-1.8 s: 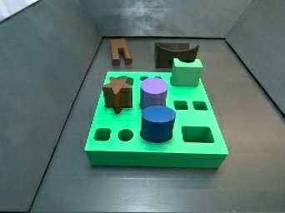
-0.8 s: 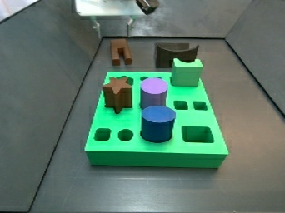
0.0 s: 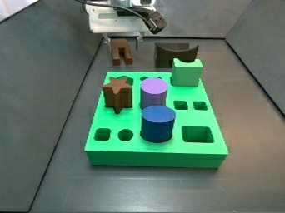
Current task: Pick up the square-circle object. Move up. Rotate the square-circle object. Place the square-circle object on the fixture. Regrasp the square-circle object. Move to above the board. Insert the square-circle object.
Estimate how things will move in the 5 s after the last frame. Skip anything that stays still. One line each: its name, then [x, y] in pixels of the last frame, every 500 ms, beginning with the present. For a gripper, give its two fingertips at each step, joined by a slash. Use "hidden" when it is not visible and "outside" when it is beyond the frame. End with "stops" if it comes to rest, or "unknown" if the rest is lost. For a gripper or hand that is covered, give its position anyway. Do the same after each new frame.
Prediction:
brown two-pronged square-circle object: [121, 50] [122, 50] [123, 49] [123, 49] [124, 45] [124, 33] [125, 27] [124, 24] [127, 25] [129, 25] [130, 25]
gripper: [137, 50]/[114, 52] [137, 54]/[114, 56] [129, 54]/[119, 55] [130, 53]/[119, 54] [130, 49]/[120, 50] [131, 37]/[121, 38] [134, 28]/[122, 29] [133, 29]/[122, 29] [132, 30]/[123, 28] [131, 31]/[125, 28] [129, 31]/[127, 27]

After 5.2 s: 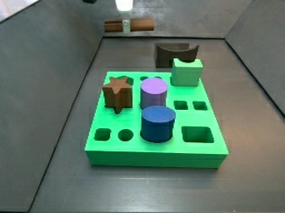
brown two-pronged square-circle object: [130, 25] [130, 26] [131, 27] [131, 28] [129, 30] [126, 33] [125, 37] [126, 45] [127, 53] stops
gripper: [128, 31]/[127, 27] [126, 31]/[129, 27] [124, 31]/[131, 27] [123, 30]/[132, 28] [122, 30]/[133, 28] [122, 29]/[133, 29] [122, 41]/[133, 40] [123, 50]/[133, 50] [117, 52]/[140, 51] [116, 40]/[141, 38] [115, 27]/[141, 25]

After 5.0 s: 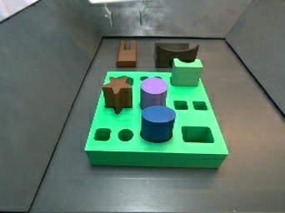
gripper: [115, 27]/[141, 25] [116, 31]/[139, 26] [118, 33]/[136, 25] [122, 33]/[133, 25] [126, 34]/[128, 25] [131, 33]/[124, 25] [135, 32]/[120, 26] [138, 31]/[117, 27] [140, 29]/[115, 29] [139, 33]/[114, 34] [139, 45]/[115, 45]

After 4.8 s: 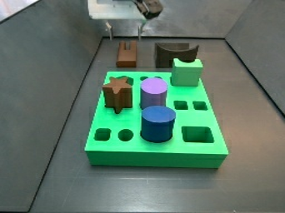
brown two-pronged square-circle object: [127, 55] [127, 55] [126, 55] [126, 45] [125, 33] [124, 18] [125, 7] [129, 2] [144, 5] [159, 6] [171, 2]
gripper: [139, 41]/[115, 41] [139, 50]/[116, 50] [135, 55]/[121, 55] [133, 47]/[123, 47] [134, 34]/[123, 35] [134, 20]/[122, 21] [133, 4]/[121, 5] [139, 3]/[126, 3] [153, 7]/[140, 8] [166, 9]/[153, 10] [178, 6]/[164, 7]

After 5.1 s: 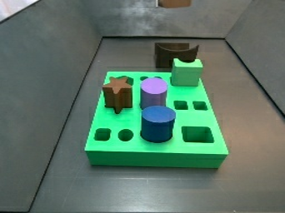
brown two-pronged square-circle object: [174, 0] [178, 1] [181, 7] [181, 22] [179, 49] stops
gripper: [180, 6]/[166, 7] [189, 6]/[175, 7] [188, 8]/[174, 9] [185, 34]/[172, 34] [183, 51]/[172, 51] [193, 45]/[166, 45] [198, 24]/[169, 24] [190, 18]/[160, 17] [174, 18]/[145, 18] [156, 36]/[127, 33] [152, 49]/[126, 40]

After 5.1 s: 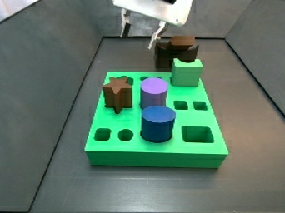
brown two-pronged square-circle object: [179, 49] [179, 49] [179, 49] [179, 49] [179, 49] [179, 49] [179, 49] [174, 41] [166, 26] [159, 12] [139, 0]
gripper: [151, 49]/[127, 40] [148, 51]/[131, 37] [145, 52]/[137, 34] [142, 53]/[142, 31] [148, 53]/[149, 30] [162, 53]/[162, 30] [173, 53]/[172, 30] [182, 54]/[180, 30] [178, 32]/[177, 22] [160, 9]/outside outside

